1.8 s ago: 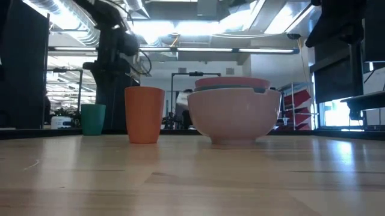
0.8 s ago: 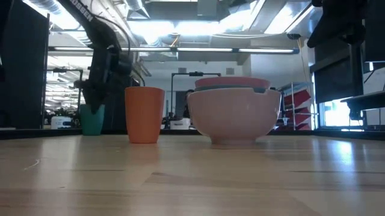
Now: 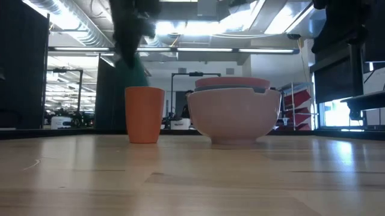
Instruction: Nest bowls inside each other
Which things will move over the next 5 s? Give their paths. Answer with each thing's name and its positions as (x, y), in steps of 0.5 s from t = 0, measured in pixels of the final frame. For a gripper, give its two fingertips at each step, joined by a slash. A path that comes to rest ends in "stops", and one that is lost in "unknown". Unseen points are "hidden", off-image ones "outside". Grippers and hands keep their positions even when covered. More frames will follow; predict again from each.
green cup: (132, 77) (148, 39) (145, 54) (141, 63) (144, 71) (142, 86) (141, 96) (141, 99) stops
robot's left gripper: (133, 70)/(133, 70) (145, 29)/(145, 29) (138, 44)/(138, 44) (136, 51)/(136, 51) (139, 63)/(139, 63) (131, 81)/(131, 81) (134, 82)/(130, 80) (147, 51)/(142, 47) outside outside outside
robot's right gripper: (316, 47)/(316, 47) (316, 47)/(316, 47) (319, 47)/(319, 47) (319, 46)/(319, 46) (319, 46)/(319, 46) (319, 46)/(319, 46) (319, 46)/(319, 46) (318, 46)/(318, 46) (296, 19)/(296, 19) outside outside

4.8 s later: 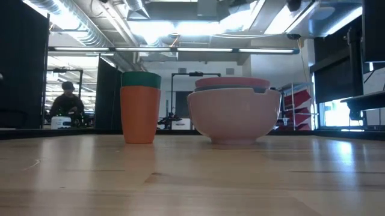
robot's left gripper: outside outside (117, 3)/(117, 3) (112, 29)/(112, 29) (110, 39)/(110, 39) (101, 39)/(101, 39) (103, 52)/(103, 52) stops
robot's right gripper: outside outside (305, 13)/(305, 13) (299, 50)/(299, 50) (299, 56)/(299, 56) (297, 53)/(297, 54) (296, 61)/(296, 61) (296, 57)/(296, 57) stops

